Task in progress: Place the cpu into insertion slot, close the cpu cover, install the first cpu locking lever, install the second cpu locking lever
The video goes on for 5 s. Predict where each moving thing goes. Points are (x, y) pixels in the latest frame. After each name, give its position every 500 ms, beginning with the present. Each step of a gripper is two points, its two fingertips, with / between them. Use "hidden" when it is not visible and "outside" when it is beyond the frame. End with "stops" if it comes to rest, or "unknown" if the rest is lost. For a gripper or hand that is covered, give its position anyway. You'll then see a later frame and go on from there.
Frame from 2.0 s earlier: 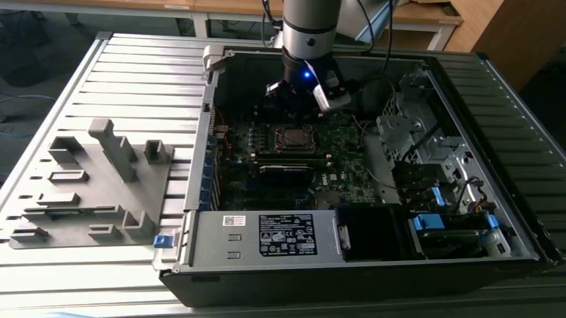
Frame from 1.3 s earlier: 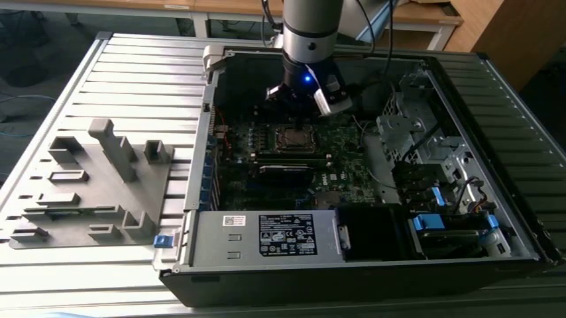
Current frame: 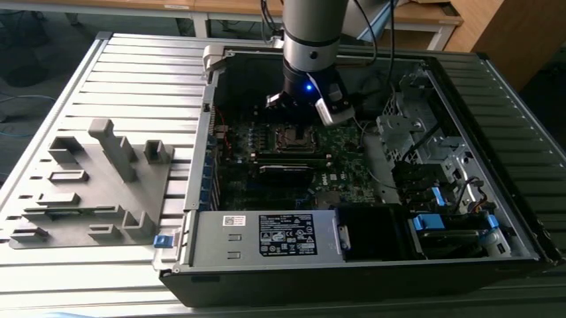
gripper: (301, 133)/(301, 133) (302, 135)/(301, 135) (302, 137)/(302, 137) (300, 138)/(299, 138) (295, 139)/(294, 139) (293, 140)/(293, 140) (293, 140)/(293, 140) (293, 140)/(293, 140) (292, 140)/(292, 140) stops

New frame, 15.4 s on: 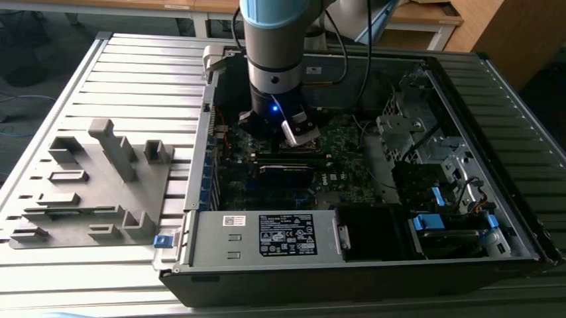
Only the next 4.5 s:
gripper: (279, 146)/(279, 146) (279, 144)/(279, 144) (279, 141)/(279, 141) (279, 139)/(278, 139) (278, 138)/(278, 138) (279, 132)/(279, 132) (279, 128)/(279, 128) (280, 127)/(280, 127) (282, 125)/(282, 125) (286, 125)/(286, 125)

